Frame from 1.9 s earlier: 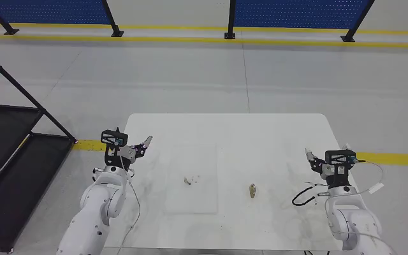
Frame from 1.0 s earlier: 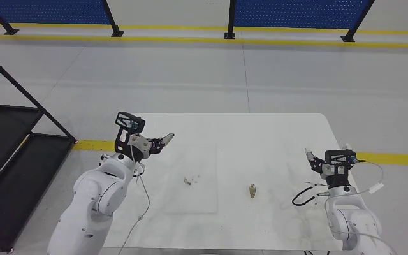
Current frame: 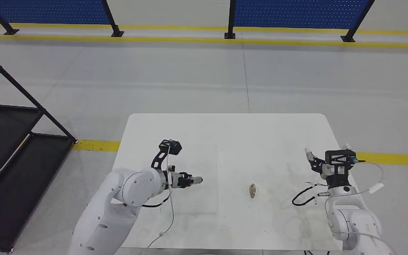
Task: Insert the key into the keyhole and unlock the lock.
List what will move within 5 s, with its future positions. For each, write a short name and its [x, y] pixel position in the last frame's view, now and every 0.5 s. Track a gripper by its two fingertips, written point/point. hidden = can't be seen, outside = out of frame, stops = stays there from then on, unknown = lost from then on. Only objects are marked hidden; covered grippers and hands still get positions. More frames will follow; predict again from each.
small silver key: hidden [187, 182] hidden hidden hidden hidden hidden [187, 168] [178, 167] [170, 166] [170, 166]
robot's left gripper: [172, 173]/[204, 180] [168, 180]/[199, 187] [175, 180]/[196, 184] [182, 180]/[191, 182] [185, 180]/[191, 182] [187, 180]/[188, 180] [192, 169]/[193, 169] [180, 165]/[180, 164] [168, 164]/[168, 163] stops
robot's right gripper: [303, 149]/[347, 147] [303, 149]/[347, 147] [303, 149]/[347, 147] [303, 149]/[347, 147] [303, 149]/[347, 147] [303, 149]/[347, 147] [303, 149]/[347, 147] [303, 149]/[347, 147] [303, 149]/[347, 147] [277, 158]/[316, 150] [251, 165]/[288, 155]

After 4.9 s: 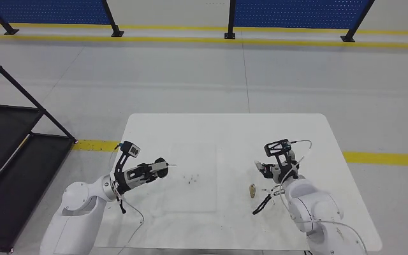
brass padlock: [252, 191] [252, 191] [252, 191] [252, 191] [252, 191] [252, 191] [252, 191] [252, 191] [252, 184] [247, 179] [247, 173]
robot's right gripper: [253, 164]/[290, 154] [250, 172]/[285, 160] [250, 172]/[285, 160] [239, 180]/[272, 168] [239, 190]/[272, 177] [240, 201]/[272, 188] [243, 198]/[260, 191] [243, 195]/[255, 190] [250, 186]/[251, 186] [244, 178]/[244, 178] [243, 177]/[243, 177]

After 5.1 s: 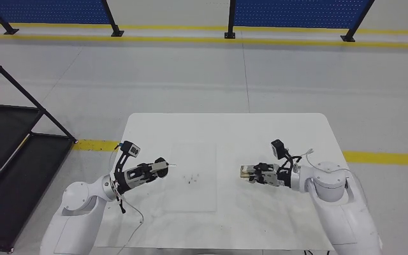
small silver key: [170, 166] [170, 166] [180, 171] [203, 182] [209, 183] [210, 183] [210, 183] [217, 181] [225, 180] [230, 183] [232, 184]
brass padlock: [247, 172] [244, 170] [240, 170] [240, 170] [240, 170] [243, 172] [247, 182] stops
robot's left gripper: [168, 164]/[168, 163] [168, 164]/[168, 163] [179, 170]/[179, 170] [201, 180]/[201, 180] [208, 183]/[208, 183] [208, 181]/[208, 181] [208, 181]/[208, 181] [213, 181]/[213, 181] [223, 177]/[223, 177] [228, 181]/[228, 181] [230, 182]/[230, 182]
robot's right gripper: [243, 171]/[243, 172] [239, 169]/[238, 169] [235, 169]/[235, 169] [235, 169]/[235, 169] [235, 169]/[235, 169] [236, 170]/[236, 170] [243, 182]/[242, 182] stops

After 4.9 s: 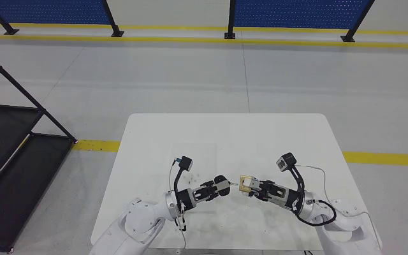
small silver key: [232, 184] [233, 183] [234, 183] [234, 184] [236, 184] [238, 184] stops
robot's left gripper: [230, 182]/[230, 182] [231, 181]/[231, 181] [232, 182]/[232, 182] [232, 183]/[232, 183] [233, 183]/[233, 183] [236, 183]/[236, 183] [238, 183]/[238, 183] stops

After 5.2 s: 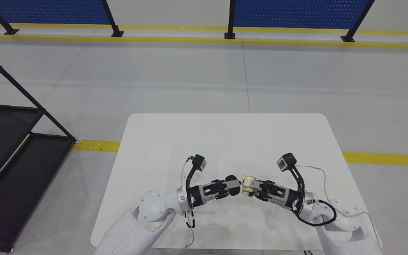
robot's left gripper: [241, 182]/[241, 182] [241, 182]/[241, 182] [228, 185]/[228, 177] [231, 179]/[232, 175] [233, 181]/[233, 179] [233, 185]/[233, 184] stops

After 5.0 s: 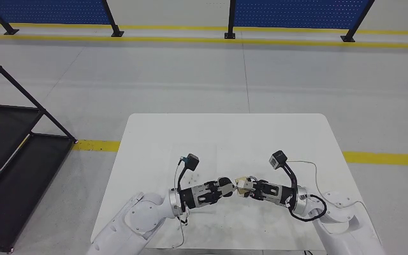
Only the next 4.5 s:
robot's left gripper: [234, 185]/[234, 185] [234, 184]/[234, 184] [228, 178]/[234, 188] [228, 184]/[233, 192] [232, 185]/[235, 189] [234, 185]/[236, 188] [236, 187]/[236, 187] stops

